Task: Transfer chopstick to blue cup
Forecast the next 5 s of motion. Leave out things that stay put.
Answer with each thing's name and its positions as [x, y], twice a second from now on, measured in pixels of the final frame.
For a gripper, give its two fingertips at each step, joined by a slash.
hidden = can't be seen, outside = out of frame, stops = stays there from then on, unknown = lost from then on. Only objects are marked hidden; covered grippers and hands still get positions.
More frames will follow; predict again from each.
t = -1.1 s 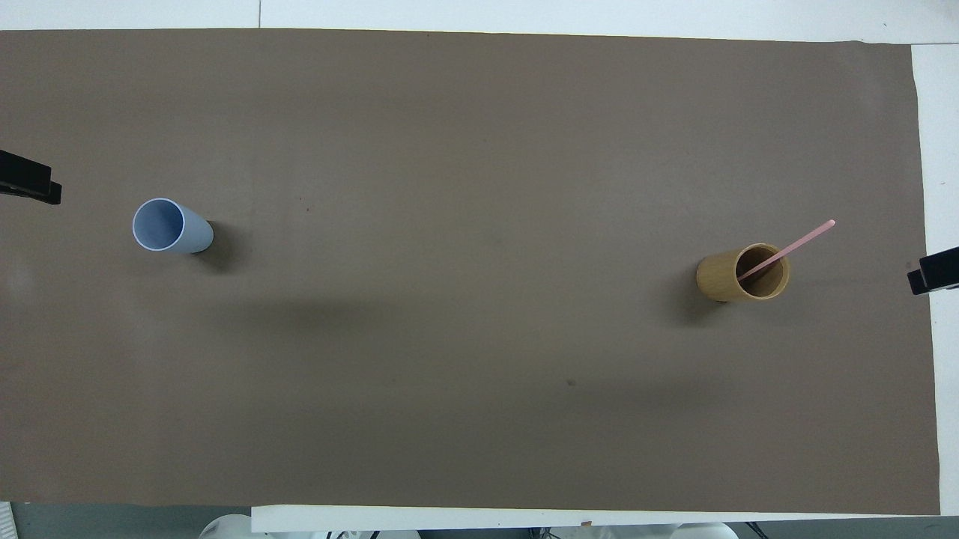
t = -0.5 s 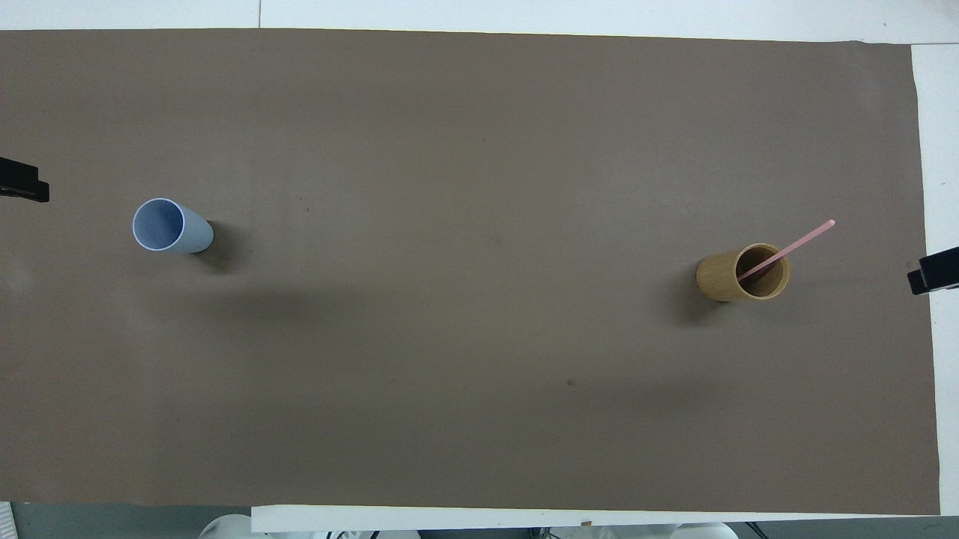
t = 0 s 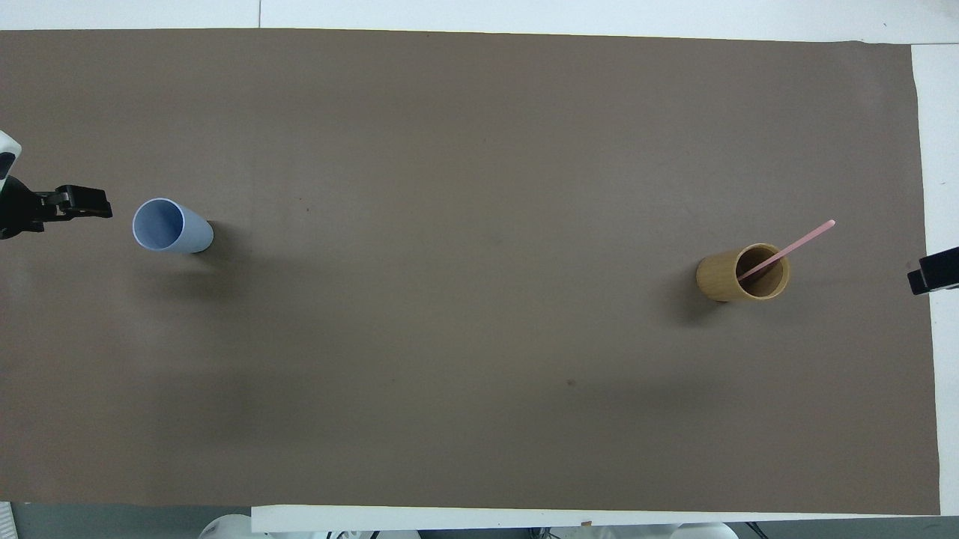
blue cup: [172, 226] [172, 226] [191, 223] [276, 220] [387, 252] [433, 272] [432, 258] [428, 269] stops
robot's left gripper: [101, 208]/[36, 222] [145, 216]/[94, 230] [147, 222]/[142, 223] [242, 218]/[239, 219] [363, 259]/[360, 260] [409, 280]/[406, 281] [409, 248]/[393, 254] [408, 244]/[350, 265] [275, 200]/[204, 218] [29, 175]/outside [53, 165]/outside
robot's right gripper: outside/[916, 282] outside/[916, 282] outside/[916, 282] outside/[916, 282] outside/[916, 282] outside/[916, 282] outside/[916, 286] outside/[897, 266] [879, 272]/[810, 270] [834, 272]/[777, 264] [826, 259]/[779, 252]

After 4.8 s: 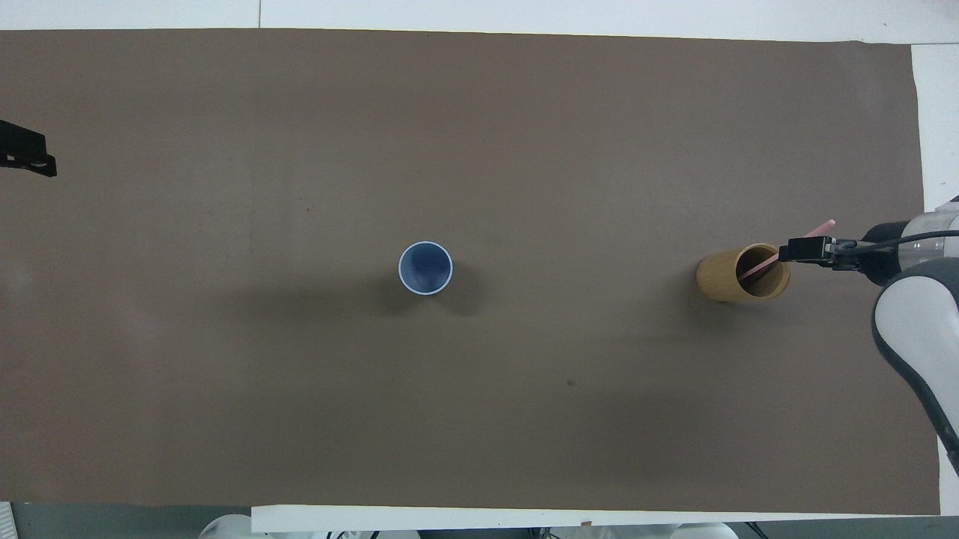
pink chopstick: [781, 253] [781, 253] [781, 253] [782, 254] [801, 249] [808, 226] [553, 223] [446, 236] [443, 235] [438, 244] [439, 244]
robot's right gripper: [827, 261]/[777, 253] [825, 249]/[783, 243] [817, 238]/[781, 233] [799, 233]/[792, 233] [823, 221]/[817, 221] [862, 195]/[853, 197] [562, 190]/[553, 188] [447, 212]/[438, 211] [460, 207]/[453, 206] [478, 217]/[439, 213] [602, 194]/[523, 188]

